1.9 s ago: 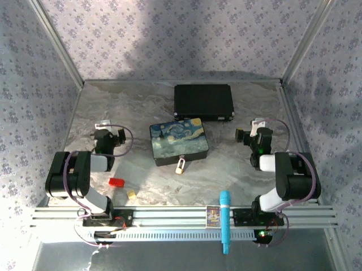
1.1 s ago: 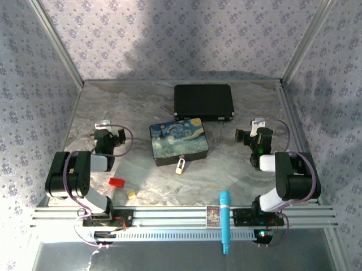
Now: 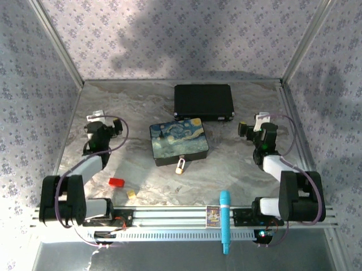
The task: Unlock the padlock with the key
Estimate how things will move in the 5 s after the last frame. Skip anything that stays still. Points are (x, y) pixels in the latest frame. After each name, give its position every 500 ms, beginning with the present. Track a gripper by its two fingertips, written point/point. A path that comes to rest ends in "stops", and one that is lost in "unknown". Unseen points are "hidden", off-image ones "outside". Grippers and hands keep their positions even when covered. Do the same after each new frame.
robot's left gripper: (95, 125)/(115, 120) (103, 135)/(118, 124) (133, 158)/(149, 150) (142, 172)/(157, 167) (141, 174)/(156, 168) stops
robot's right gripper: (244, 123)/(264, 124) (247, 125)/(265, 132) (204, 156)/(219, 158) (179, 183)/(192, 180) (173, 191)/(185, 188) (185, 192)/(195, 191) (180, 189)/(191, 187) (180, 190)/(190, 188) (186, 188)/(197, 187) (183, 188)/(192, 186) (185, 189)/(191, 189)

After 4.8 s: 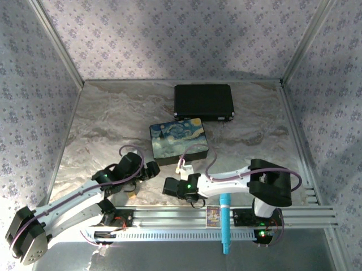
small silver key: hidden hidden hidden hidden (191, 179) (179, 174) (167, 170) (168, 169) (170, 168) (170, 158) (170, 152)
robot's left gripper: (143, 175)/(157, 169) (143, 175)/(157, 169) (143, 176)/(158, 170) (159, 172)/(169, 165) (170, 173)/(177, 160) (175, 173)/(177, 158) (169, 165)/(169, 161) (167, 166)/(167, 164) (169, 164)/(169, 164) (169, 150)/(169, 150) (169, 146)/(169, 146)
robot's right gripper: (183, 188)/(191, 187) (187, 190)/(191, 189) (190, 188)/(190, 188) (196, 185)/(196, 185) (192, 176)/(192, 176) (173, 170)/(173, 170) (169, 170)/(169, 170) (171, 172)/(171, 172) (174, 171)/(174, 171) (174, 164)/(182, 162) (172, 154)/(175, 154)

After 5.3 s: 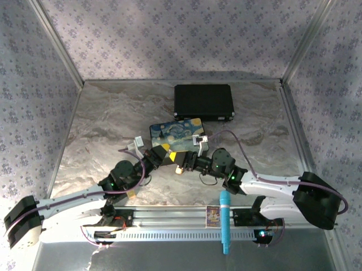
small silver key: (170, 151) (168, 153) hidden hidden hidden hidden hidden (162, 161) (162, 158) (159, 157) (157, 157)
robot's left gripper: (168, 145)/(168, 145) (166, 146)/(166, 146) (161, 158)/(165, 151) (158, 164)/(160, 157) (160, 167)/(162, 160) (161, 166)/(162, 164) (162, 166)/(162, 166) (162, 154)/(162, 154) (162, 151)/(162, 151) (158, 148)/(158, 148) (156, 147)/(156, 147)
robot's right gripper: (171, 154)/(173, 154) (168, 154)/(168, 154) (171, 159)/(171, 159) (177, 165)/(178, 165) (168, 169)/(168, 168) (164, 170)/(164, 169) (162, 175)/(170, 163) (178, 151)/(196, 147) (175, 152)/(182, 152) (162, 153)/(164, 153) (156, 154)/(157, 155)

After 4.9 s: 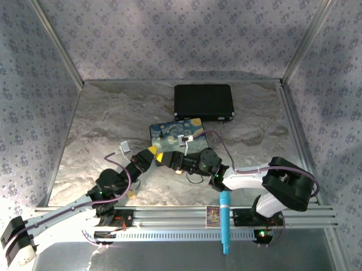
Starry Night tin box: (179, 142) (179, 142) (179, 142) (179, 142) (179, 141) (179, 140) (179, 140) (178, 140) (174, 138) (172, 137) (170, 137)
brass padlock: (180, 167) (180, 167) (180, 167) (180, 167) (180, 165) (181, 166) (182, 167) hidden hidden (180, 160) (177, 159)
small silver key: (156, 156) (160, 157) (165, 158) (196, 159) (201, 168) (202, 169) (203, 170) (201, 171) (193, 169) (187, 168) (183, 167)
robot's left gripper: (156, 147)/(156, 147) (155, 148)/(155, 147) (149, 153)/(157, 145) (172, 164)/(185, 164) (175, 163)/(187, 165) (179, 169)/(189, 171) (182, 166)/(188, 166) (185, 165)/(187, 165) (185, 163)/(186, 162) (184, 161)/(185, 160) (180, 162)/(181, 161)
robot's right gripper: (157, 155)/(158, 155) (156, 154)/(156, 154) (169, 158)/(169, 158) (199, 160)/(199, 160) (204, 168)/(204, 168) (204, 169)/(204, 169) (206, 170)/(206, 170) (205, 173)/(205, 173) (196, 171)/(196, 171) (191, 168)/(191, 168) (188, 165)/(188, 165)

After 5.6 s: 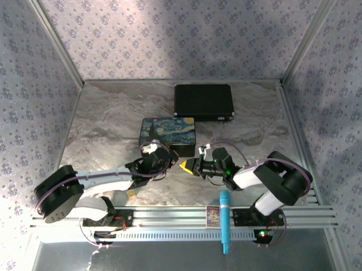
small silver key: (178, 165) (179, 164) (178, 164) (177, 162) (177, 160) (178, 158) (178, 157) (178, 158) (177, 159) (179, 159) (182, 160)

